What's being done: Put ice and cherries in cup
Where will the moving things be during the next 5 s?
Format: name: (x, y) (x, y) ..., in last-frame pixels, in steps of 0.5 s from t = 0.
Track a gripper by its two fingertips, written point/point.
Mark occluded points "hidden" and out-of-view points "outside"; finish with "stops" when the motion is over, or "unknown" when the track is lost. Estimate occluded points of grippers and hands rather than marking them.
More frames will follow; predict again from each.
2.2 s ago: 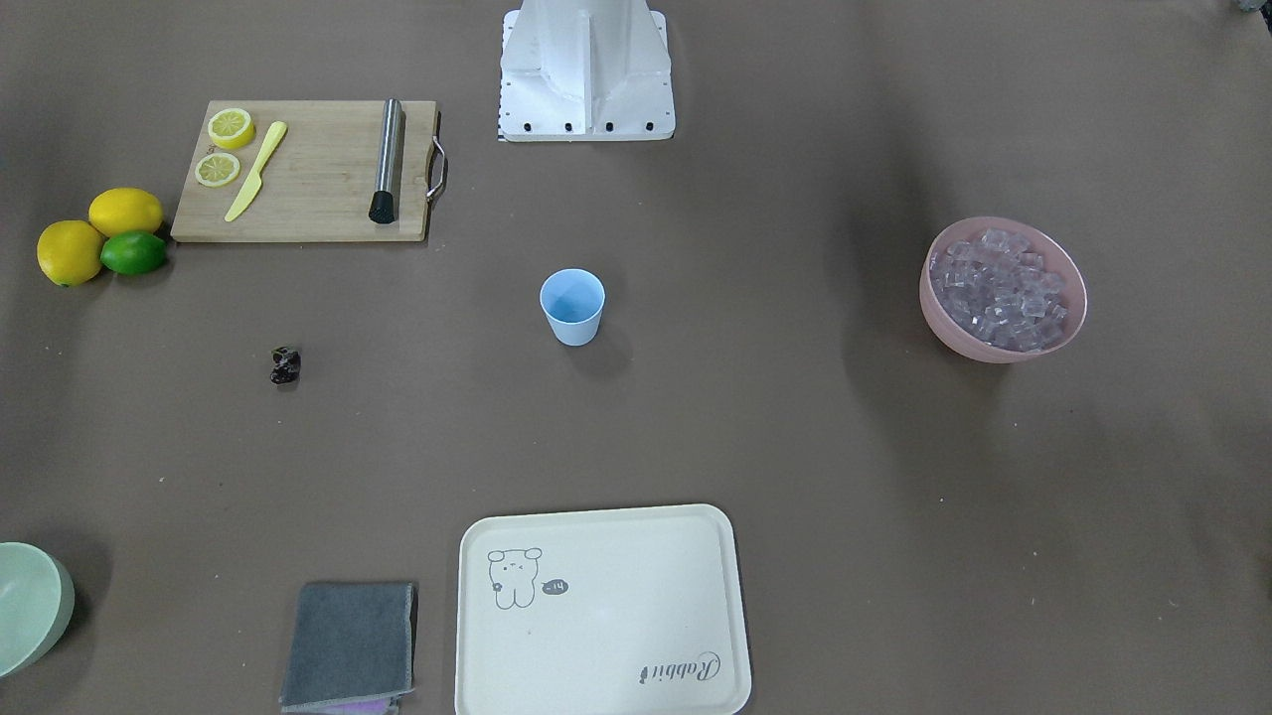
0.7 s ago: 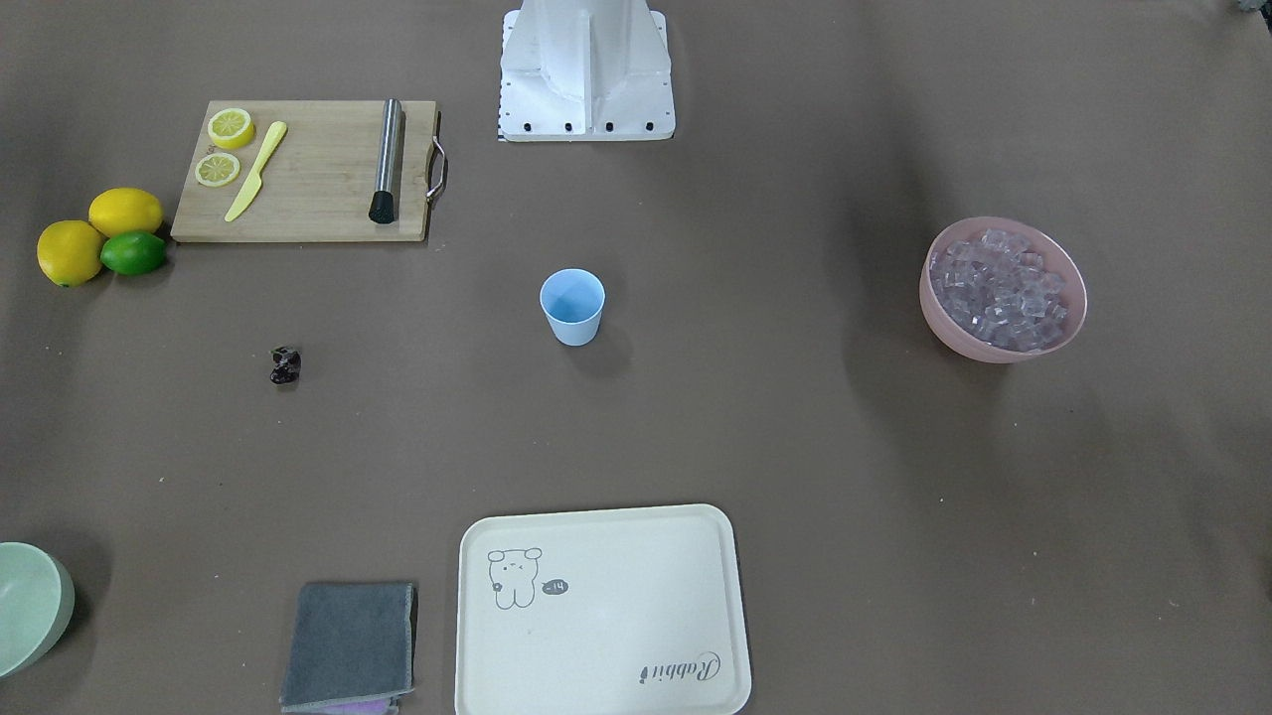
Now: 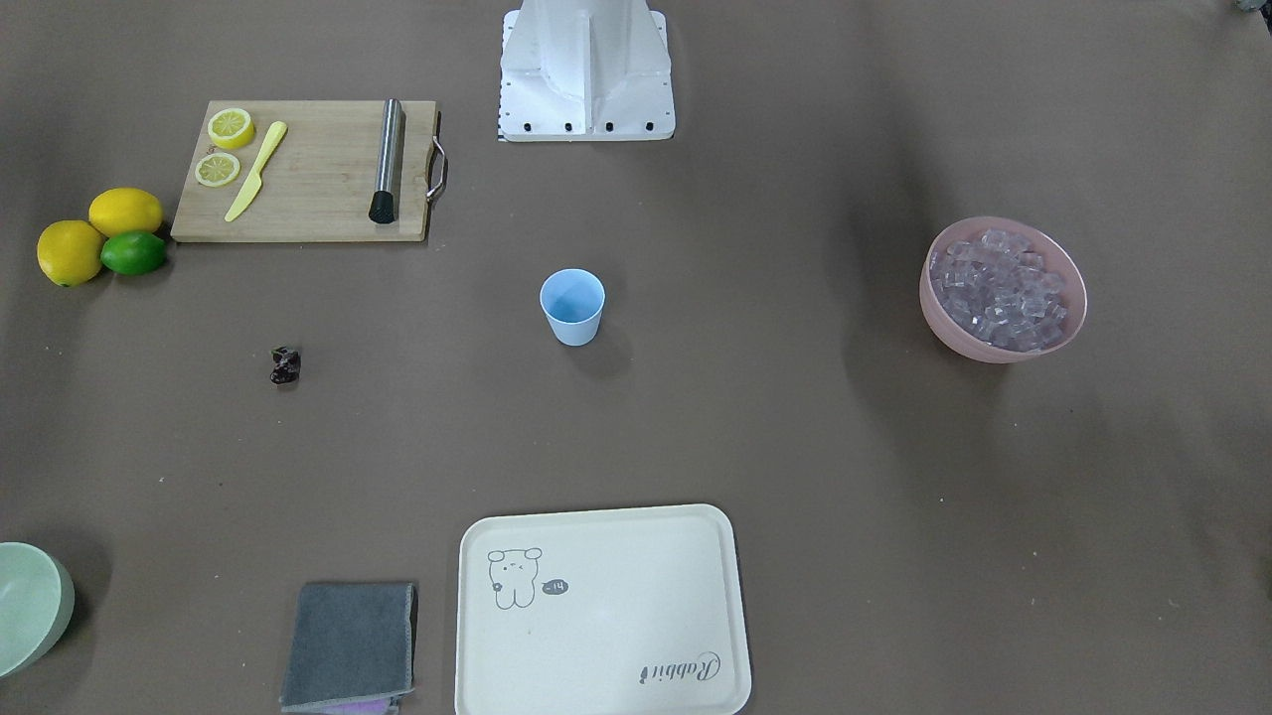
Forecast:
robot's left gripper: outside outside outside outside/(1255, 228) (1254, 271)/(1165, 246) (1121, 279)/(1041, 253) (1065, 294)/(995, 266) (1067, 310)/(1002, 282) (1066, 313)/(1006, 287) (1062, 315)/(1012, 293) (1056, 321)/(1011, 301)

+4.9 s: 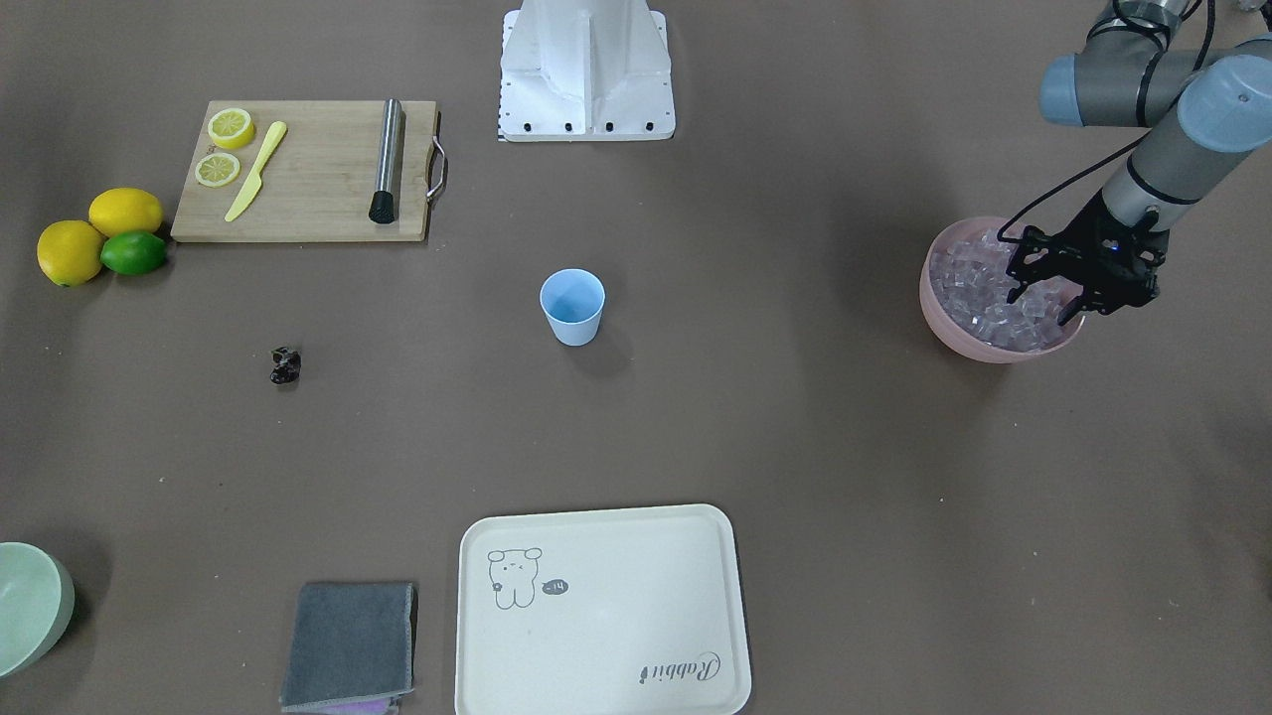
clear ice cube: (1036, 310) (1036, 307) (1011, 301) (971, 292) (921, 284) (787, 281) (653, 277) (582, 277) (561, 281) (565, 299) (568, 312)
robot's left gripper: (1058, 319)/(1011, 299) (1047, 318)/(1015, 304) (1045, 311)/(1026, 303) (1040, 297)/(1021, 288) (914, 297)/(894, 288) (717, 290)/(698, 281) (629, 287)/(609, 280) (579, 282)/(559, 276) (570, 287)/(551, 281) (584, 291)/(555, 283) (623, 287)/(556, 266)

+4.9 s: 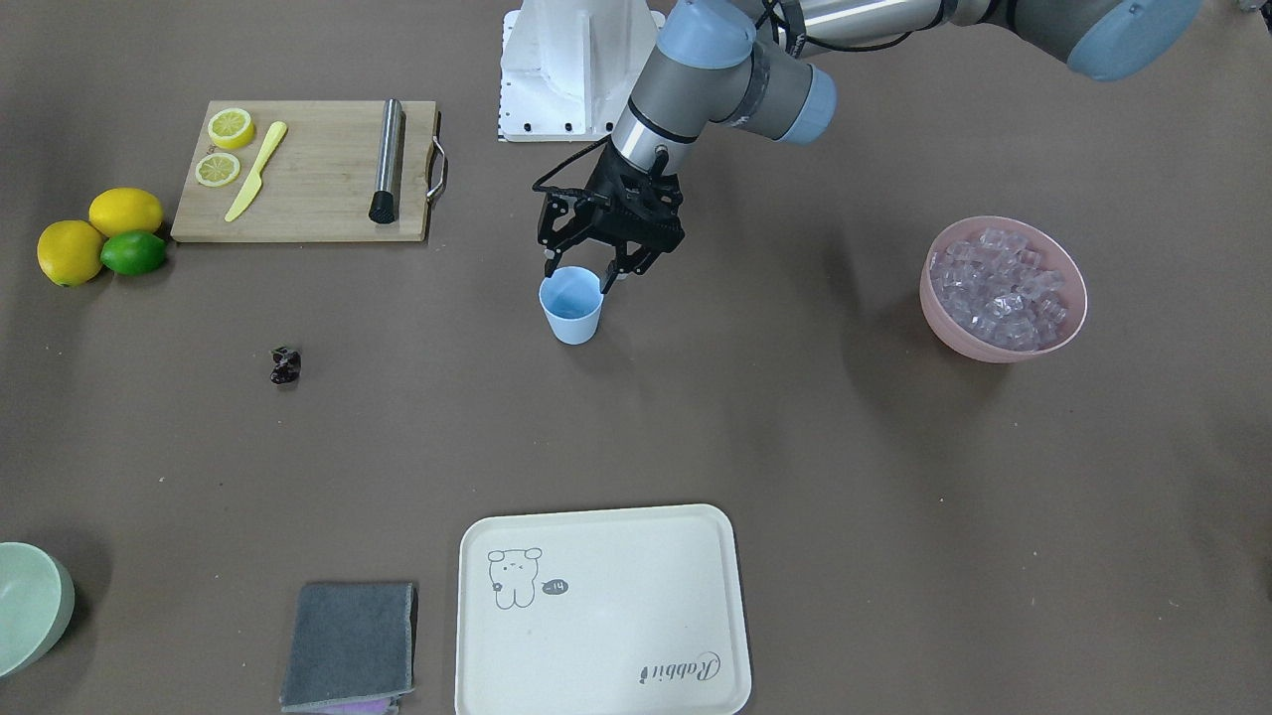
robot's left gripper: (609, 287)/(552, 270) (705, 280)/(634, 270) (869, 253)/(790, 259) (963, 243)/(887, 242) (1029, 264)/(958, 262) (1040, 293)/(971, 293) (1030, 313)/(962, 312) (1031, 312)/(963, 311) (1031, 306)/(963, 305) stops

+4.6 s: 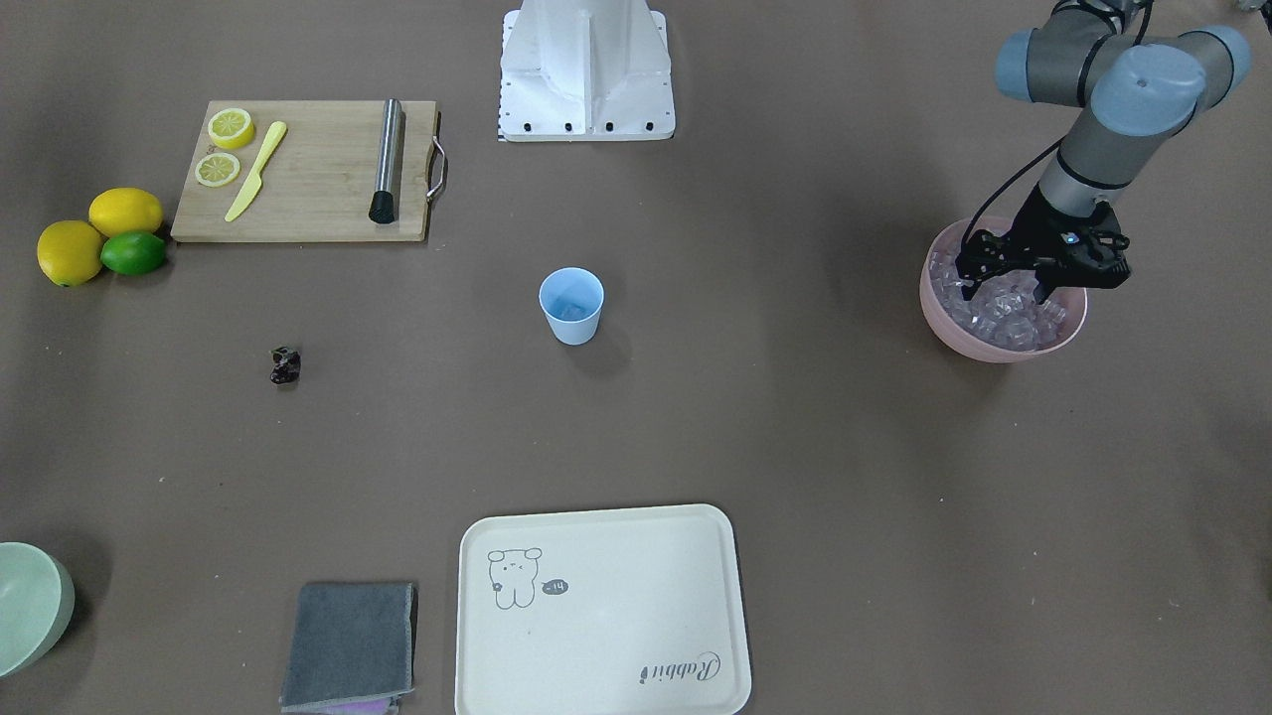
clear ice cube: (998, 300) (998, 300) (997, 300) (995, 300) (987, 296) (978, 289) (942, 281) (755, 261) (668, 262) (612, 269) (571, 277)
robot's left gripper: (1034, 299)/(967, 295) (1023, 305)/(964, 300) (1020, 308)/(964, 304) (1013, 309)/(967, 305) (1005, 302)/(970, 299) (1016, 281)/(981, 277) (963, 297)/(927, 292) (769, 273)/(732, 270) (645, 258)/(608, 256) (601, 265)/(565, 263) (586, 285)/(549, 284)

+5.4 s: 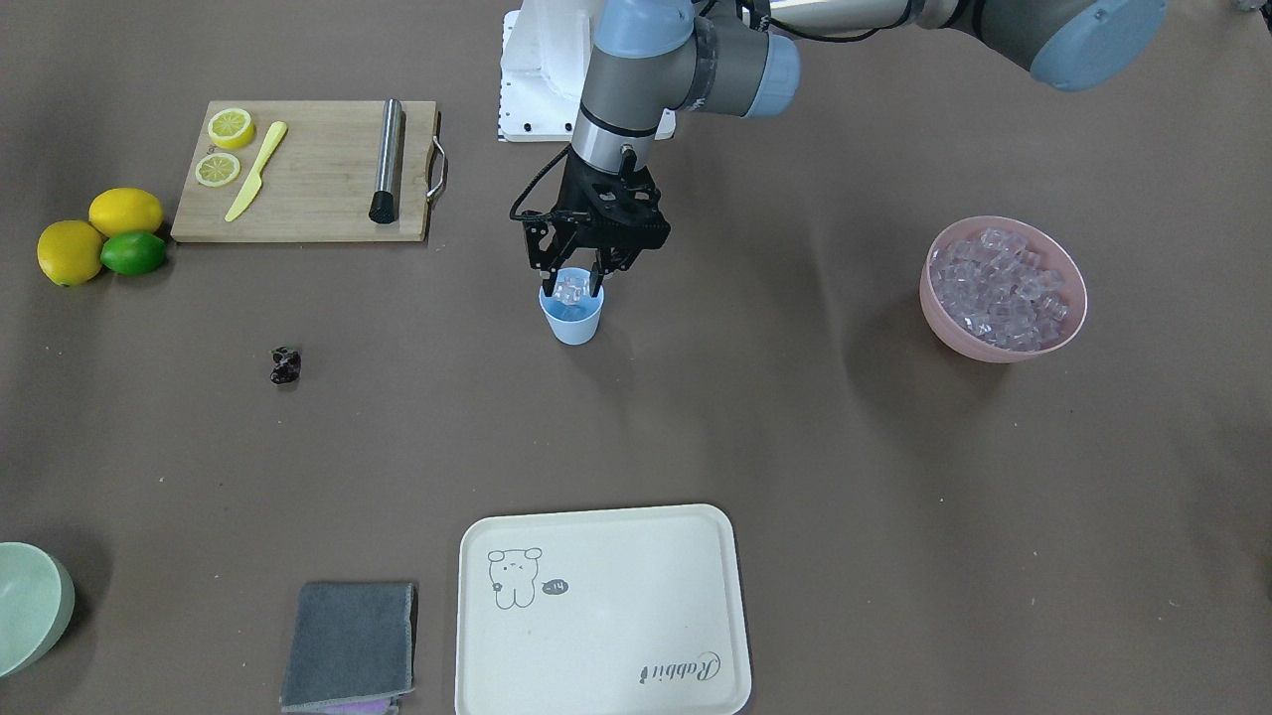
robot's left gripper: (589, 294)/(551, 293) (617, 287)/(548, 286) (716, 302)/(644, 304) (861, 293)/(776, 298) (979, 284)/(886, 296) (1012, 304)/(924, 323) (1005, 309)/(918, 327) (1003, 314)/(916, 333) (994, 311)/(907, 329) stops
robot's right gripper: outside outside outside (85, 275)/(2, 299) (246, 301)/(165, 322) (306, 326)/(230, 340) (313, 354)/(241, 368) (321, 352)/(251, 362) (320, 346)/(268, 352) (308, 347)/(279, 350) (294, 353)/(293, 353)

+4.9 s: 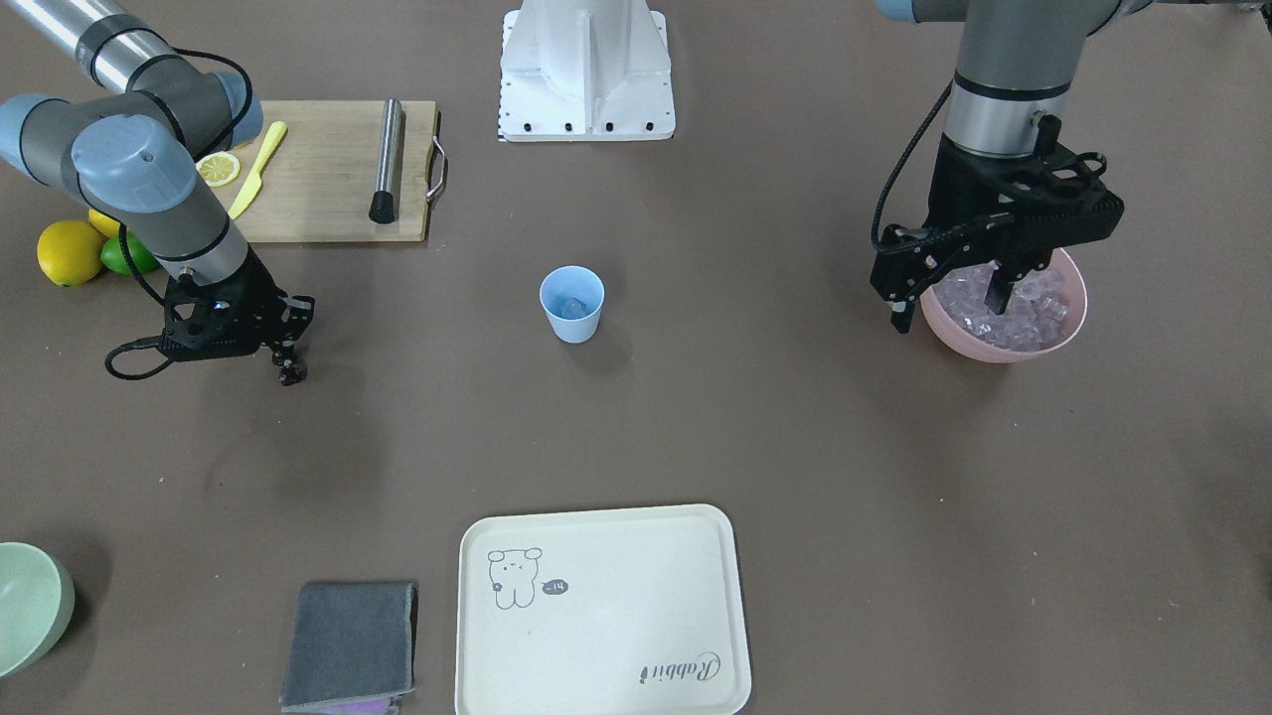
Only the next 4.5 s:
dark cherries: (290, 367) (326, 367) (401, 347) (502, 313) (566, 294) (569, 300) stops
robot's left gripper: (990, 311)/(903, 328) (990, 313)/(903, 331) (988, 321)/(903, 340) (988, 324)/(904, 343) (988, 325)/(903, 343) (988, 326)/(904, 345) (1017, 319)/(929, 334) (1219, 291)/(1122, 301) outside outside
robot's right gripper: (293, 353)/(292, 353) (303, 351)/(302, 351) (443, 334)/(442, 334) (556, 282)/(555, 283) (566, 276)/(565, 276) (579, 267)/(562, 272) (570, 247)/(504, 265) (420, 280)/(337, 296) (144, 313)/(43, 336) outside

